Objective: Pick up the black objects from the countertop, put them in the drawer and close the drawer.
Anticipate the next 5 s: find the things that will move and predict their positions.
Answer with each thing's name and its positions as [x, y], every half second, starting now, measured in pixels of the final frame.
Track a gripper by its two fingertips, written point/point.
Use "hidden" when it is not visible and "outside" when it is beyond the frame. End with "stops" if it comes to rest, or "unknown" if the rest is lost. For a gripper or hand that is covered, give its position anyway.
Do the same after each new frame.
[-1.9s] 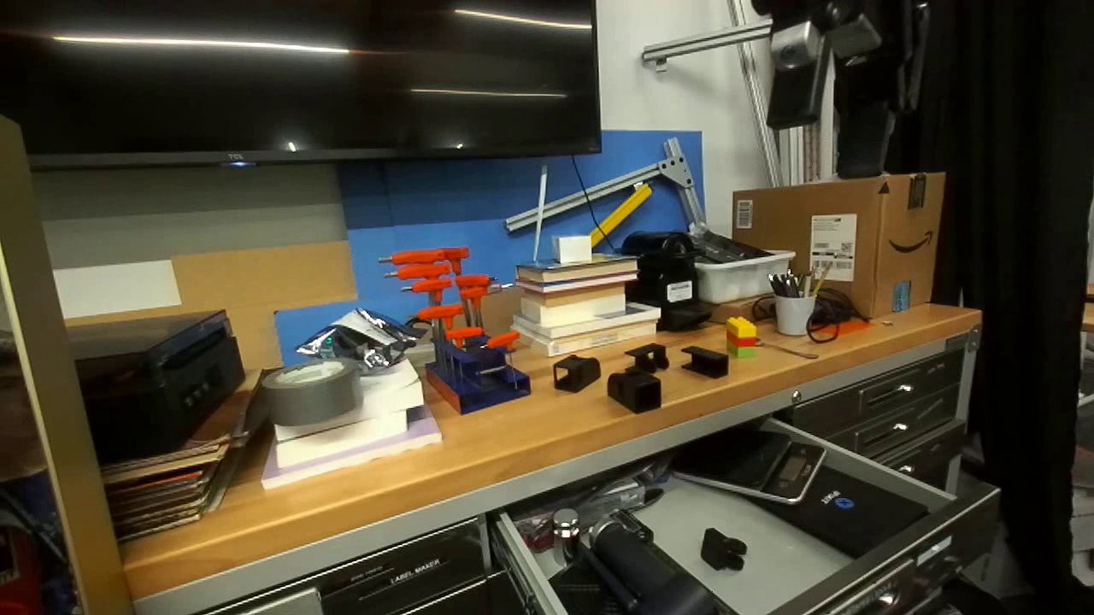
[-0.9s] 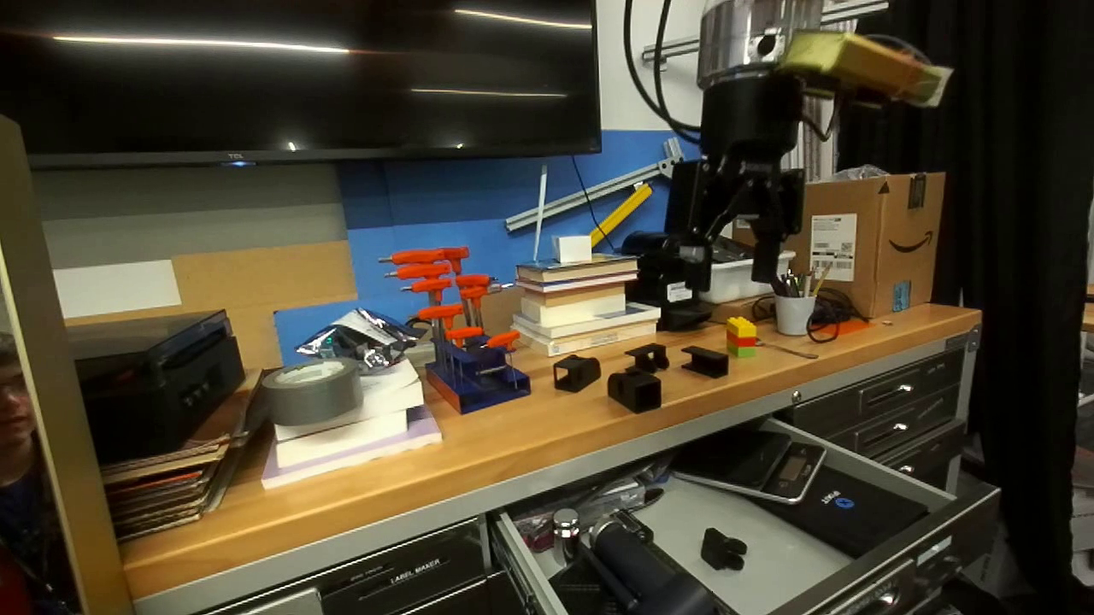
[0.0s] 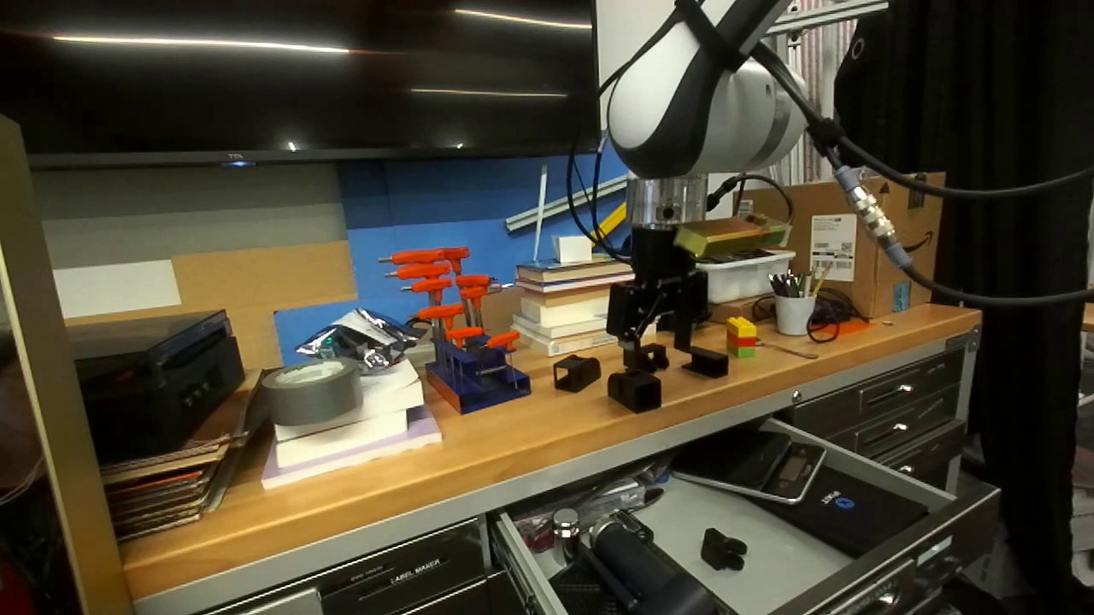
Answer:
black rectangular plastic block: [634, 391] [634, 391] [635, 391] [637, 389] [637, 388] [660, 417] [735, 494] [800, 535] [802, 527] [788, 531] [790, 553]
gripper: [681, 350]/[635, 367] [674, 366]/[631, 383] [669, 374]/[629, 391] [671, 394]/[641, 406] [660, 396]/[638, 404] [684, 424]/[659, 431] [782, 518]/[747, 527] [844, 560]/[803, 566] [834, 546]/[795, 550] [814, 550]/[777, 554] [835, 563]/[778, 569]

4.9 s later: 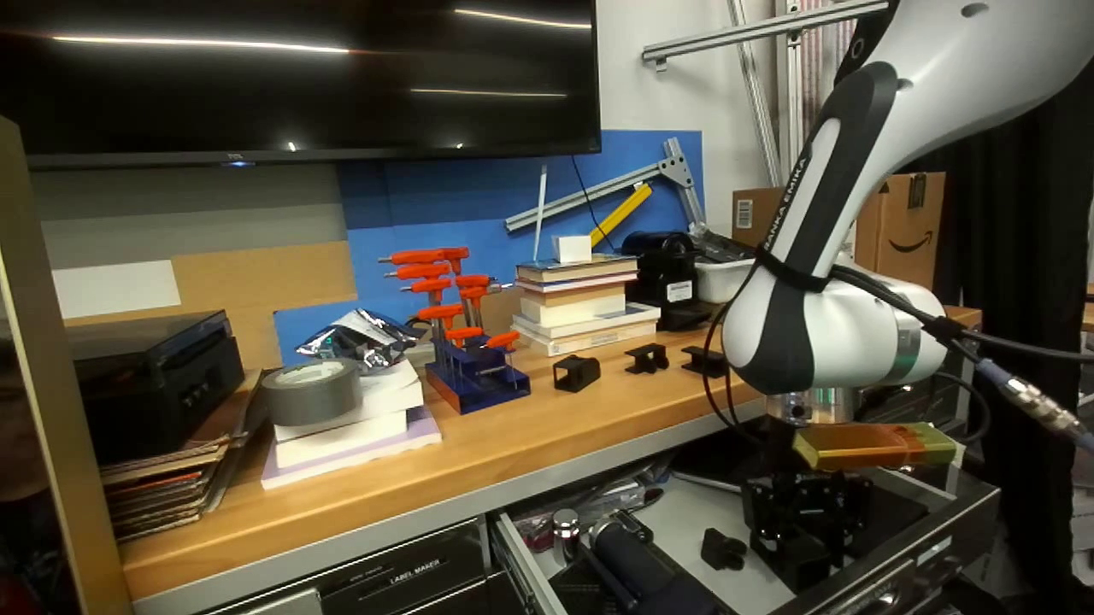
gripper: [831, 564]/[779, 569] [839, 514]/[774, 525] [810, 375]/[754, 387] [764, 322]/[726, 335] [755, 338]/[733, 350] [745, 349]/[724, 360] [717, 346]/[693, 356] [705, 357]/[679, 365] [703, 363]/[676, 370] [698, 366]/[680, 371] [694, 371]/[683, 374]

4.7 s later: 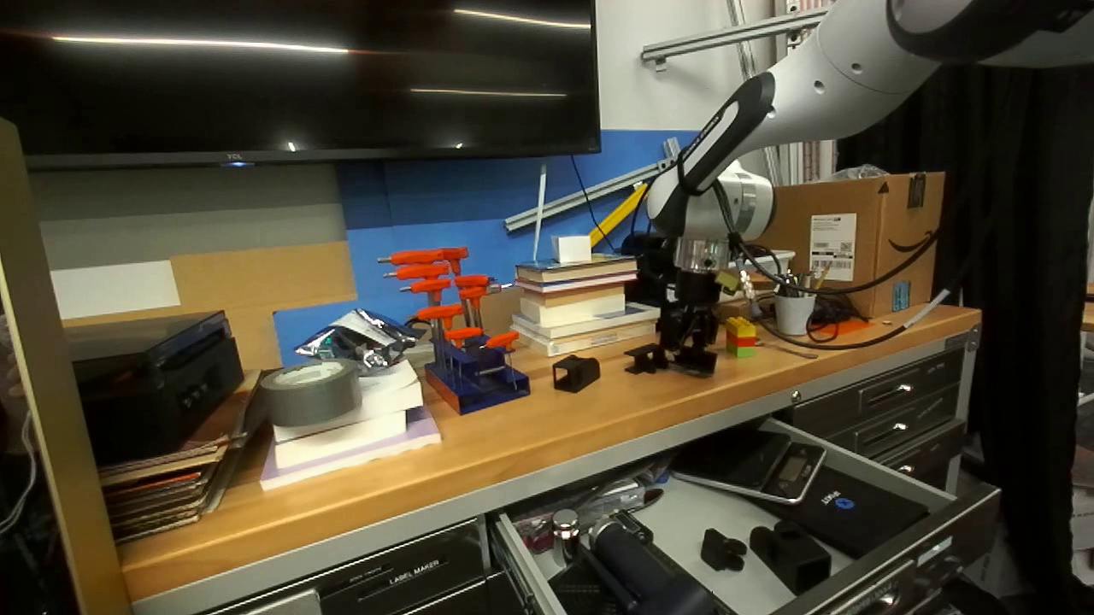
black channel-shaped bracket: [694, 360] [697, 345] [699, 330] [708, 355] [719, 452] [737, 544] [747, 576] [741, 581] [735, 585] stops
gripper: [696, 368]/[682, 372] [694, 372]/[682, 374] [702, 349]/[688, 351] [711, 360]/[694, 361] [720, 469]/[697, 471] [747, 548]/[720, 552] [758, 589]/[730, 594] [751, 600]/[724, 605] [758, 583]/[708, 593] [764, 509]/[700, 524] [753, 381]/[695, 398]

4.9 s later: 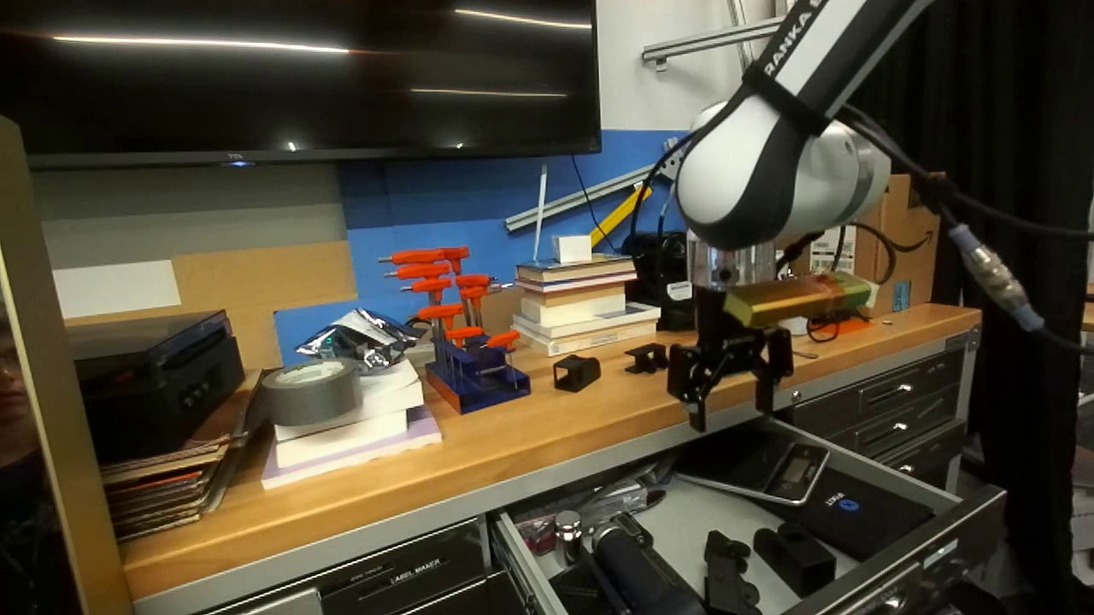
gripper: [761, 412]/[701, 430] [723, 337]/[675, 354] [714, 347]/[683, 363] [699, 335]/[671, 349] [658, 339]/[630, 351] [648, 346]/[621, 358] [650, 339]/[624, 353] [657, 343]/[633, 358] [661, 354]/[636, 369] stops

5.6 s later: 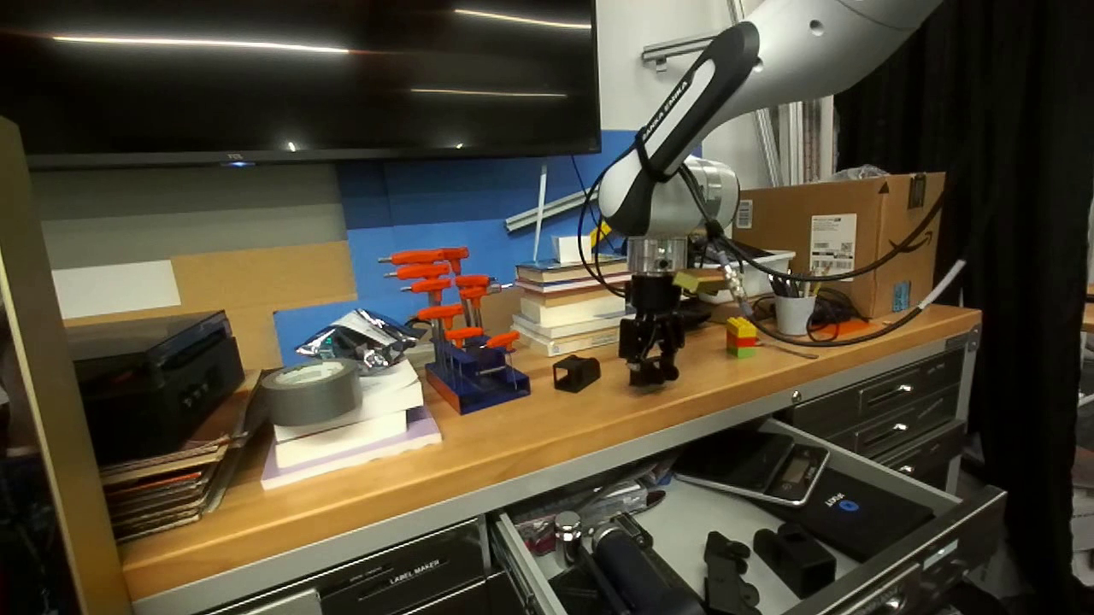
black notched plastic mount: [653, 372] [659, 420] [693, 486] [686, 508] [672, 522] [668, 536] stops
gripper: [667, 377]/[641, 386] [677, 423]/[641, 435] [716, 489]/[672, 505] [717, 508]/[670, 523] [695, 524]/[646, 539] [690, 525]/[636, 542] [687, 488]/[634, 507] [663, 397]/[611, 409] [648, 349]/[592, 348] [614, 359]/[561, 352] [599, 369]/[550, 358]

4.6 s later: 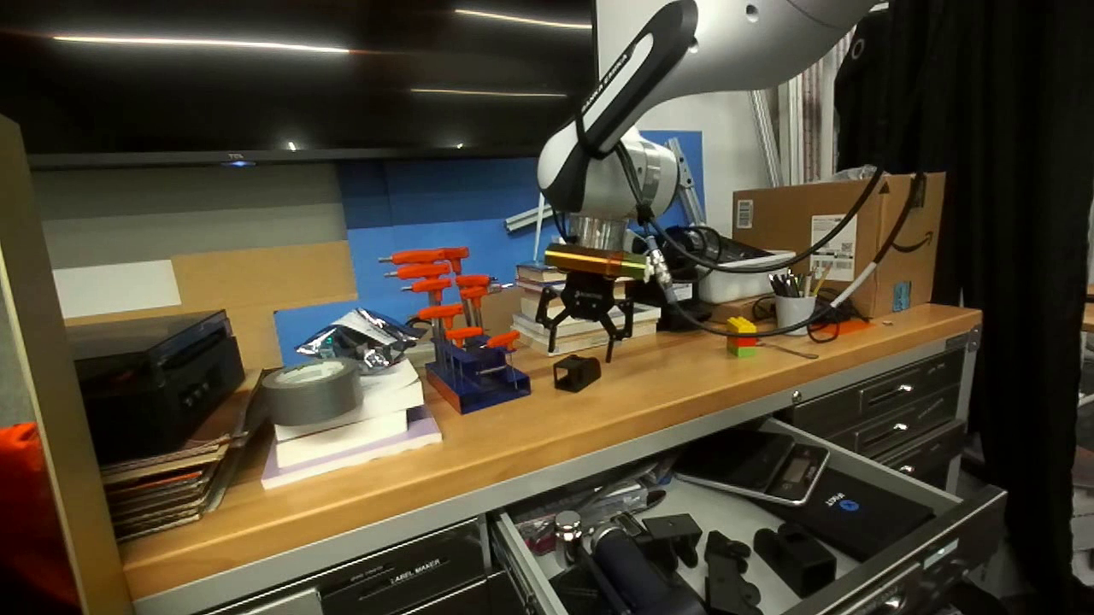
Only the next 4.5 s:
black hollow plastic housing: [576, 372] [576, 372] [576, 374] [593, 376] [621, 380] [675, 402] [739, 463] [731, 475] [723, 487] [725, 508]
gripper: [608, 361]/[556, 353] [599, 371]/[550, 361] [595, 387]/[561, 379] [596, 391]/[568, 389] [633, 395]/[602, 395] [696, 408]/[660, 410] [767, 474]/[737, 480] [757, 488]/[742, 497] [737, 493]/[730, 506] [738, 500]/[733, 515]

